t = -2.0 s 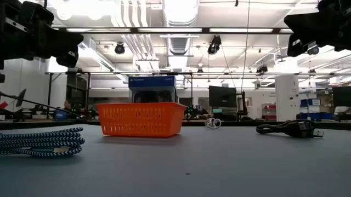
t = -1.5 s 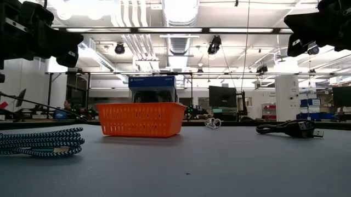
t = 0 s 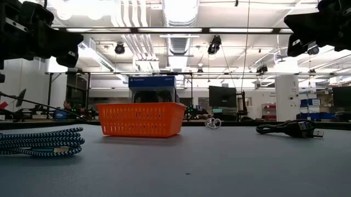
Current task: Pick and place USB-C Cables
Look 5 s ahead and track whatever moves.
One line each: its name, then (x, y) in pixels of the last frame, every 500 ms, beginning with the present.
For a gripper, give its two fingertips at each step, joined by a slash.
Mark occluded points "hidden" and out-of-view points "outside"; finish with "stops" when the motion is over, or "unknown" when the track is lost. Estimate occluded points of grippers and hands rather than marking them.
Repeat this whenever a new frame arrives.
black USB cable bundle: (290, 129) (290, 129) (290, 129) (290, 129) (290, 129) (290, 129) (290, 129) (290, 129) (288, 129) (287, 129) (260, 109)
robot's left gripper: (81, 42)/(81, 42) (82, 35)/(82, 35) outside outside (89, 5)/(89, 5) (87, 2)/(87, 2) (89, 4)/(89, 4) stops
robot's right gripper: (282, 28)/(282, 28) (282, 26)/(282, 26) (282, 27)/(282, 27) (271, 21)/(271, 21) (248, 16)/(248, 16) (222, 25)/(222, 25) (262, 75)/(262, 75) (283, 100)/(285, 101) (270, 118)/(282, 119) (275, 135)/(281, 134) (272, 124)/(274, 124)

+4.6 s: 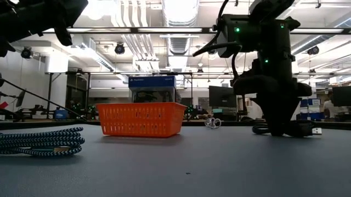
black USB cable bundle: (287, 129) (253, 105) (220, 81) (186, 57) (179, 47) (165, 48) (156, 65) (147, 86) (152, 94) (152, 97) (150, 97)
robot's right gripper: (276, 135)/(279, 135) (267, 118)/(268, 118) (214, 90)/(216, 91) (175, 52)/(176, 55) (170, 45)/(171, 47) (152, 52)/(154, 53) (148, 65)/(150, 66) (138, 86)/(140, 87) (148, 96)/(149, 97) (146, 98)/(147, 99) (145, 101)/(147, 102)

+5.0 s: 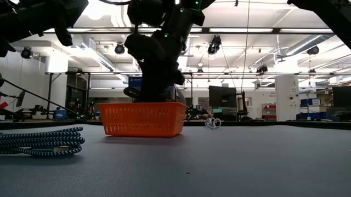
black USB cable bundle: (150, 97) (147, 127) stops
robot's left gripper: (89, 4)/(89, 4) (89, 4)/(89, 4) outside outside outside outside outside outside (6, 84)/(6, 84) (20, 93)/outside (31, 128)/outside
robot's right gripper: (145, 101)/(147, 102) (141, 92)/(147, 94) (151, 39)/(152, 43) (175, 17)/(175, 19) outside/(205, 1) outside outside outside outside stops

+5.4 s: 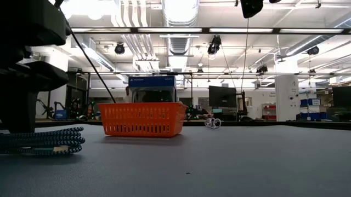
blue braided cable bundle: (37, 142) (33, 139) (35, 104) (69, 48) (116, 30) (133, 43) (154, 52) (161, 66) (156, 76) (155, 76) (153, 80)
robot's left gripper: (23, 138)/outside outside outside (62, 54)/(60, 52) (124, 30)/(123, 29) (139, 40)/(138, 41) (157, 53)/(154, 55) (162, 66)/(160, 67) (155, 79)/(152, 81) (154, 74)/(152, 75) (151, 79)/(148, 80)

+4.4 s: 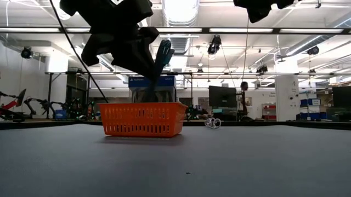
blue braided cable bundle: (155, 75) (153, 79) (151, 83) (150, 85) (150, 85) (150, 85) (150, 99) (150, 112) stops
robot's left gripper: (156, 73)/(153, 74) (151, 79)/(148, 80) (151, 83)/(148, 85) (151, 83)/(148, 85) (150, 84)/(148, 85) (150, 84)/(148, 85) (152, 83)/(146, 87) (159, 75)/(154, 79) (162, 76)/(156, 77) (159, 97)/(154, 99) (158, 107)/(154, 109)

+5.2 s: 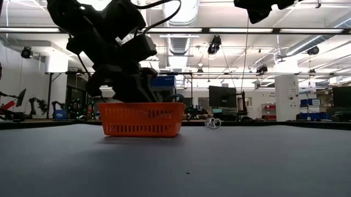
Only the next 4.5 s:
black USB cable bundle: (146, 127) (143, 127) (140, 127) (137, 127) stops
blue braided cable bundle: (151, 111) (148, 100) (145, 88) (141, 77) (142, 87) (136, 97) (135, 100) (135, 103) (133, 110) (133, 110)
orange plastic basket: (141, 119) (138, 119) (135, 119) (132, 119) stops
robot's left gripper: (157, 108)/(155, 109) (158, 100)/(157, 100) (147, 77)/(147, 77) (151, 72)/(150, 72) (148, 85)/(148, 85) (145, 93)/(144, 93) (146, 95)/(145, 96) (148, 93)/(145, 94) (133, 82)/(129, 82) (124, 103)/(124, 103)

